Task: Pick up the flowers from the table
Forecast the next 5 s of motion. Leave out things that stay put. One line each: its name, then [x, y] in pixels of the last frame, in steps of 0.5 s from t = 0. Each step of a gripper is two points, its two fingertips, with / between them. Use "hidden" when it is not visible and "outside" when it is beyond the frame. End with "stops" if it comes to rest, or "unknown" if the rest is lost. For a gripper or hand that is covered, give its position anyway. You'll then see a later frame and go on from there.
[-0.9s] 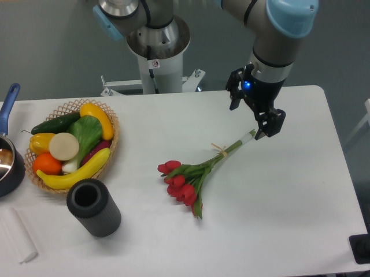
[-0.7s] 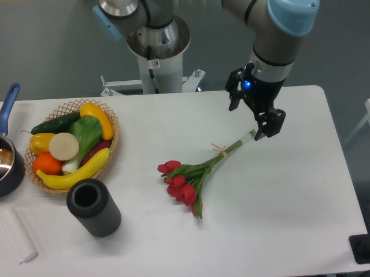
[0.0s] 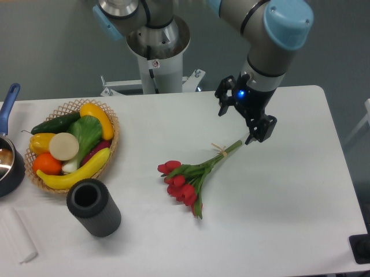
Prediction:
bouquet of red tulips: [199, 171] [199, 171] [199, 171] [199, 171] [199, 171] [199, 171] [200, 171] [200, 172] [202, 173] [205, 172] [203, 161]
gripper: [248, 141]/[223, 115] [230, 150]/[208, 126] [217, 166]/[194, 144] [218, 176]/[194, 156] [218, 175]/[194, 156] [215, 178]/[193, 160] [213, 180]/[191, 162] [209, 178]/[196, 167] [208, 177]/[197, 168] [215, 178]/[205, 170] [214, 171]/[200, 163]

